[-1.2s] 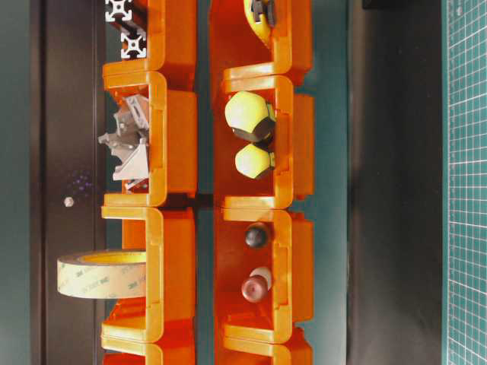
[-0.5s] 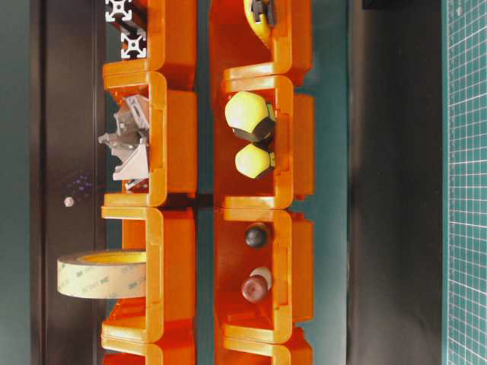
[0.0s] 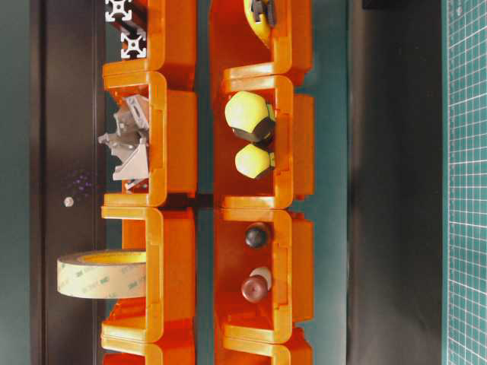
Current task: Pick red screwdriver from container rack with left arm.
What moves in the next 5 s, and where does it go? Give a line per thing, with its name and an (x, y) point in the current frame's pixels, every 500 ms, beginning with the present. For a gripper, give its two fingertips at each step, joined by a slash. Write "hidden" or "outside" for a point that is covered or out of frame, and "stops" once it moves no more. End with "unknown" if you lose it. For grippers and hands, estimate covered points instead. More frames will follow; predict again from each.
red screwdriver: (257, 284) (257, 284) (257, 284) (257, 284) (257, 284) (257, 284) (257, 284) (249, 281) (213, 272) (33, 298) (199, 226)
black two-finger gripper: outside outside (232, 285)/(237, 289) (233, 274)/(265, 285) (234, 274)/(304, 293) (231, 279)/(297, 296) (234, 276)/(291, 290) (234, 277)/(263, 284) (181, 269)/(208, 278) outside outside

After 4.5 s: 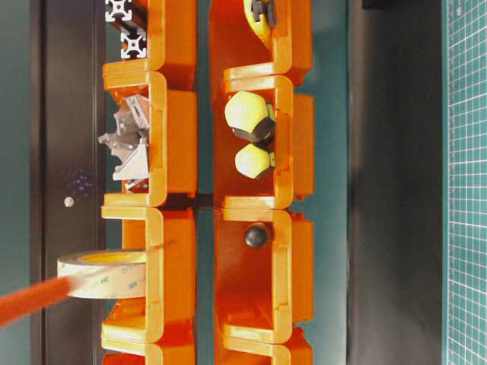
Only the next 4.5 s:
red screwdriver: (30, 300) (196, 227) (337, 172) (389, 178) (421, 182) hidden hidden hidden hidden hidden
black two-finger gripper: outside outside (284, 172)/(347, 202) (349, 174)/(404, 203) (397, 186)/(458, 250) (355, 232)/(429, 325) (274, 274)/(342, 328) outside outside outside

